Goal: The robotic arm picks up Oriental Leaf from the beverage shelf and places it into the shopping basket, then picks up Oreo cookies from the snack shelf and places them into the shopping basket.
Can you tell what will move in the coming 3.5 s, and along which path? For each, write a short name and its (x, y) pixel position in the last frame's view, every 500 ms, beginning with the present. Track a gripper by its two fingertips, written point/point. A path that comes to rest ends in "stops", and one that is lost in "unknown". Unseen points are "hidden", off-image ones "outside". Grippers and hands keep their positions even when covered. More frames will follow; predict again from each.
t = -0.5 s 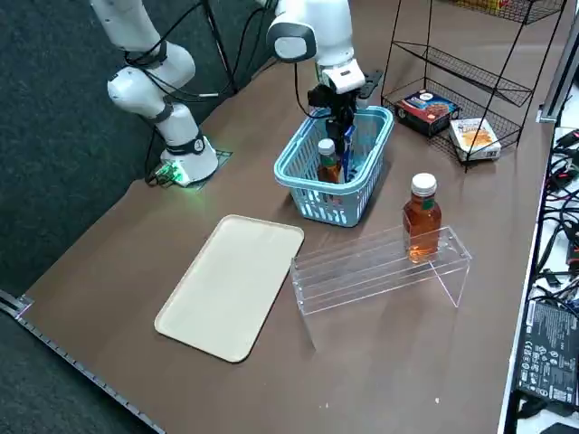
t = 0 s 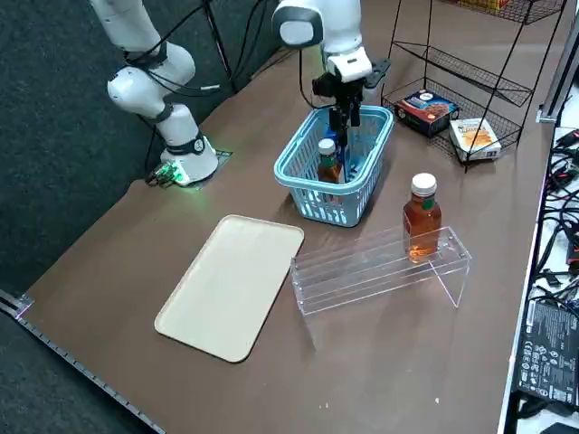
gripper: (343, 146)/(356, 127) (346, 126)/(360, 107) (341, 93)/(357, 76) (331, 72)/(348, 55) (313, 65)/(331, 46) (299, 68)/(319, 47) (298, 60)/(320, 40) (303, 64)/(324, 43)

